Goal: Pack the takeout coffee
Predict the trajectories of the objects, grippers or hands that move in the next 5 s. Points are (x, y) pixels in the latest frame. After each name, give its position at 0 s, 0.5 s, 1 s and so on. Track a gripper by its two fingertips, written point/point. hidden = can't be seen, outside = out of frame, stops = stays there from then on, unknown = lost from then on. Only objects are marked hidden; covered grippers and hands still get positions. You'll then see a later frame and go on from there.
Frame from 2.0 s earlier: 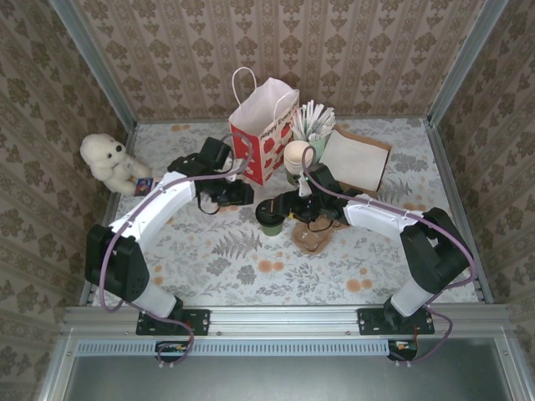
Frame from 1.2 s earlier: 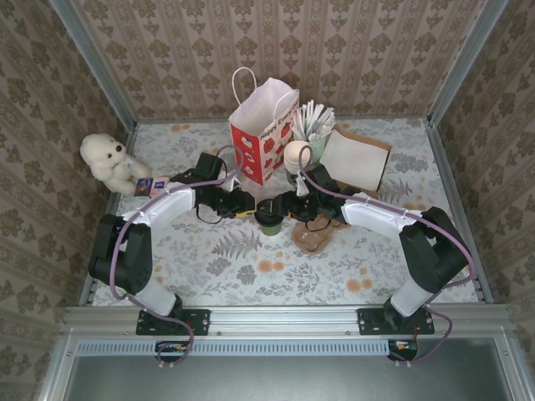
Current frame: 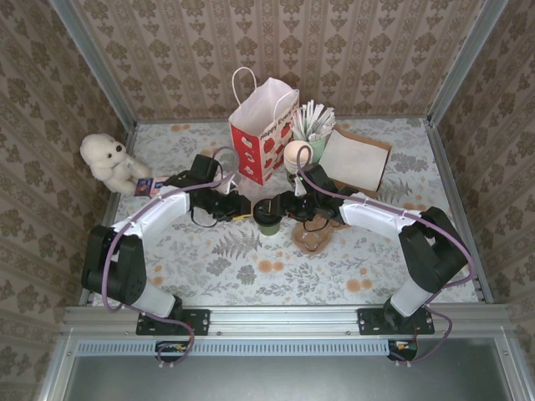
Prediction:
green coffee cup with black lid: (267, 216) (267, 216) (268, 216) (268, 216) (268, 216) (268, 216) (271, 217) (304, 192) (333, 182) (329, 175) (331, 173)
brown cardboard cup carrier: (322, 227) (322, 227) (322, 227) (322, 227) (322, 227) (322, 227) (322, 227) (322, 227) (322, 220) stops
robot's left gripper: (248, 216)/(252, 214) (252, 220)/(257, 218) (245, 214)/(251, 211) (216, 213)/(241, 204) (218, 219)/(245, 210) (220, 218)/(246, 210) (221, 218)/(247, 210) (226, 210)/(253, 204) (254, 212)/(280, 214) (266, 215)/(290, 222) (278, 224)/(298, 234)
robot's right gripper: (271, 210)/(282, 213) (272, 209)/(283, 213) (270, 209)/(287, 214) (265, 207)/(290, 211) (256, 211)/(283, 207) (256, 216)/(284, 210) (261, 214)/(283, 211) (300, 184)/(322, 185) (324, 174)/(344, 179) (321, 165)/(341, 171) (322, 164)/(341, 170)

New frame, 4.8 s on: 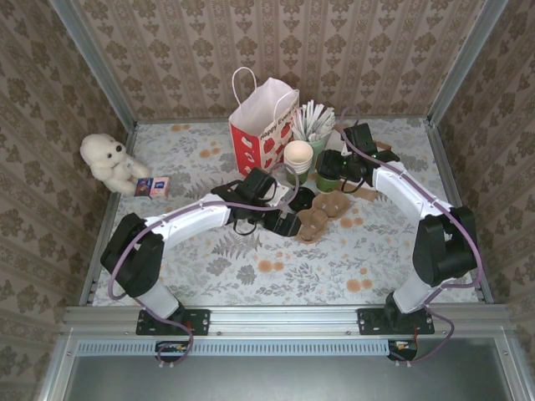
green coffee cup with black lid: (329, 175) (334, 170) (340, 171) (346, 171) (350, 161) (350, 163) (347, 161) (344, 158) stops
red and white paper bag: (263, 131) (263, 131) (263, 131) (262, 130) (260, 130) (260, 129) (260, 129) (259, 129) (258, 130) (255, 130) (238, 161)
brown cardboard cup carrier: (319, 217) (322, 216) (312, 222) (303, 229) stops
cardboard box of white napkins: (352, 163) (352, 162) (352, 159) (352, 155) (357, 145) (360, 140) stops
robot's left gripper: (275, 220)/(297, 229) (283, 225)/(299, 233) (284, 229)/(288, 231) (259, 225)/(268, 229) (227, 194)/(248, 198) (218, 167)/(242, 161) (224, 147)/(245, 131) (225, 145)/(243, 131) (224, 141)/(238, 130) (224, 138)/(228, 135) (196, 151)/(197, 151)
robot's right gripper: (322, 164)/(341, 170) (327, 160)/(347, 166) (345, 169)/(365, 176) (340, 166)/(360, 173) (341, 152)/(361, 159) (343, 153)/(362, 160) (337, 152)/(355, 159) (335, 146)/(355, 154) (333, 146)/(358, 156) (341, 138)/(369, 147) (315, 191)/(344, 191)

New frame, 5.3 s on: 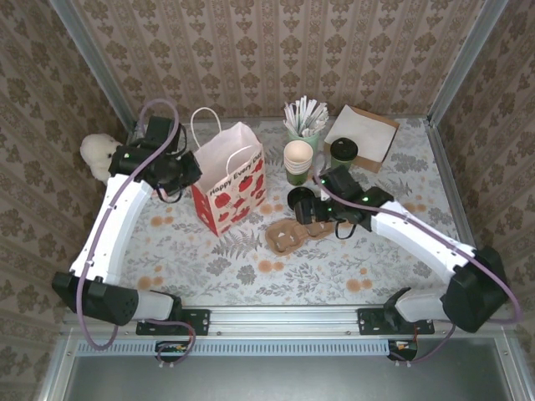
red and white paper bag: (227, 179) (234, 208) (229, 208) (225, 210) (221, 212) (232, 209) (244, 206) (253, 203) stops
brown cardboard cup carrier: (301, 231) (301, 236) (301, 236) (303, 235) (308, 233) (322, 226) (336, 220) (347, 214) (350, 202) (344, 173) (319, 151)
robot's left gripper: (194, 177)/(194, 177) (178, 200)/(202, 190) (156, 201)/(187, 189) (134, 228)/(162, 206) (144, 255)/(167, 230) (166, 256)/(189, 233) (178, 254)/(202, 233) (189, 248)/(215, 229) (151, 218)/(180, 200) (203, 133)/(230, 139) (228, 134)/(242, 142)
robot's right gripper: (300, 213)/(327, 209) (291, 237)/(313, 230) (290, 241)/(309, 231) (294, 244)/(311, 232) (303, 240)/(318, 233) (303, 236)/(318, 230) (323, 221)/(333, 219) (345, 214)/(357, 214) (347, 207)/(358, 208) (342, 166)/(354, 168) (307, 144)/(320, 144)

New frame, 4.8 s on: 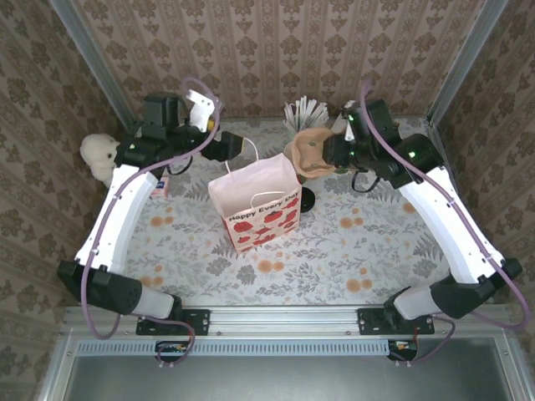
red and white paper bag: (257, 202) (257, 202) (257, 202) (267, 207) (279, 212) (276, 211) (277, 210) (277, 207) stops
brown cardboard cup carrier: (337, 154) (292, 146) (269, 169) (278, 183) (288, 198) (284, 200) (279, 203) (278, 212) stops
robot's left gripper: (220, 128)/(242, 140) (237, 138)/(242, 141) (239, 141)/(239, 141) (246, 141)/(246, 141) (255, 150)/(255, 150) (260, 151)/(260, 151) (256, 144)/(256, 144) (256, 134)/(256, 134) (253, 138)/(255, 138) (239, 169)/(249, 197) (284, 215)/(283, 258)
robot's right gripper: (328, 150)/(340, 151) (277, 145)/(289, 145) (256, 170)/(267, 172) (269, 186)/(281, 187) (283, 199)/(295, 200) (280, 201)/(293, 201) (278, 207)/(291, 203) (276, 217)/(288, 212) stops

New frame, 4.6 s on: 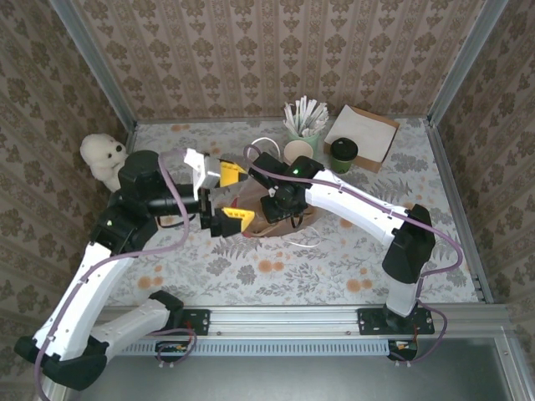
robot's left gripper: (247, 177)/(254, 212) (289, 220)/(289, 260) (294, 231)/(295, 235) (293, 229)/(293, 229) (279, 221)/(282, 234) (281, 229)/(281, 229) (277, 224)/(277, 224) (257, 197)/(267, 224) (181, 179)/(216, 181) (210, 193)/(231, 190) (221, 195)/(235, 192)
robot's right gripper: (273, 216)/(285, 211) (273, 217)/(284, 213) (271, 216)/(283, 213) (270, 218)/(281, 215) (269, 217)/(280, 214) (269, 218)/(280, 215) (271, 226)/(282, 223) stops

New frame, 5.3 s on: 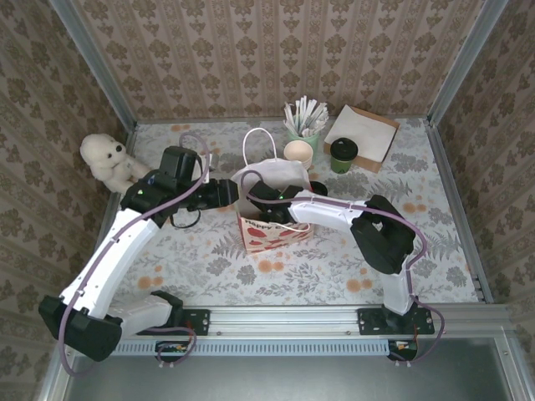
robot's right gripper: (270, 229)/(284, 225) (269, 233)/(289, 227) (263, 225)/(279, 220) (270, 228)/(271, 228) (271, 233)/(272, 233) (271, 228)/(271, 228) (266, 239)/(266, 239) (270, 243)/(270, 242) (272, 237)/(272, 236) (263, 237)/(264, 236) (263, 244)/(264, 243)

